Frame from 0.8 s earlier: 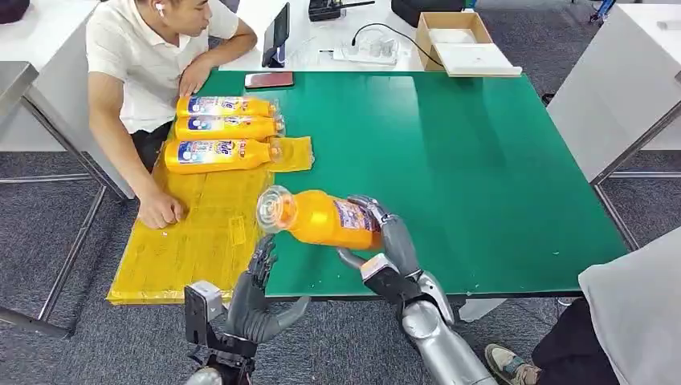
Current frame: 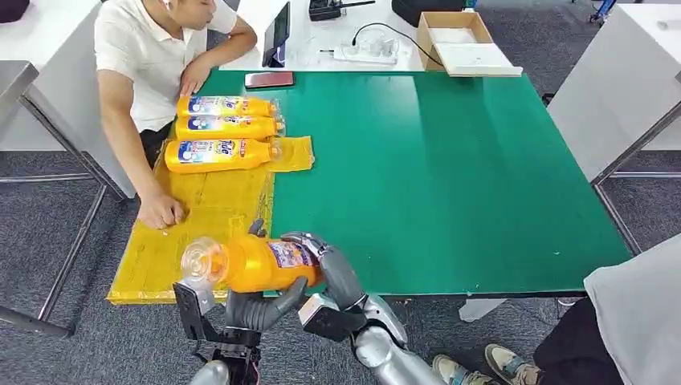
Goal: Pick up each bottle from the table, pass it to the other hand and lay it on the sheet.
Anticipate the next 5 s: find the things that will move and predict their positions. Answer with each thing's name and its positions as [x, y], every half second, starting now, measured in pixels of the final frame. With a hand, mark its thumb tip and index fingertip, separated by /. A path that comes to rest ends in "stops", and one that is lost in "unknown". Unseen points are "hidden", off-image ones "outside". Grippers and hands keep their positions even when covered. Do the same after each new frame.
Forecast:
orange detergent bottle: [255, 265] [251, 266] [244, 255] [195, 246] [219, 250] [215, 239] [219, 237] [224, 235] stops
white cup: hidden hidden hidden hidden [609, 186] [580, 179] hidden hidden hidden hidden hidden
left robot hand: [303, 280]/[261, 221] [298, 277]/[267, 222] [285, 269]/[259, 229] [232, 254]/[177, 242] [220, 264]/[219, 216] [220, 250]/[225, 217] [241, 251]/[232, 209] [262, 253]/[239, 202] [263, 256]/[226, 205] [250, 261]/[199, 214] [237, 266]/[172, 224]
right robot hand: [289, 284]/[283, 236] [283, 290]/[277, 238] [263, 316]/[264, 234] [289, 334]/[286, 258] [331, 308]/[331, 245] [333, 307]/[328, 246] [337, 307]/[331, 247] [341, 307]/[335, 249] [357, 309]/[362, 246] [381, 311]/[404, 240] [405, 313]/[447, 233]
seated person's left hand (as seen): [181, 217]/[172, 223] [146, 164]/[144, 172] [167, 138]/[163, 149] [170, 123]/[167, 136] [169, 120]/[166, 131] [170, 117]/[168, 129] [185, 96]/[185, 106] [200, 74]/[203, 83] [216, 61]/[222, 69] [234, 54]/[243, 59] [252, 46]/[264, 50]
human hand with red bracelet: outside outside outside outside [642, 163]/[569, 174] [596, 148]/[536, 168] outside outside outside outside outside

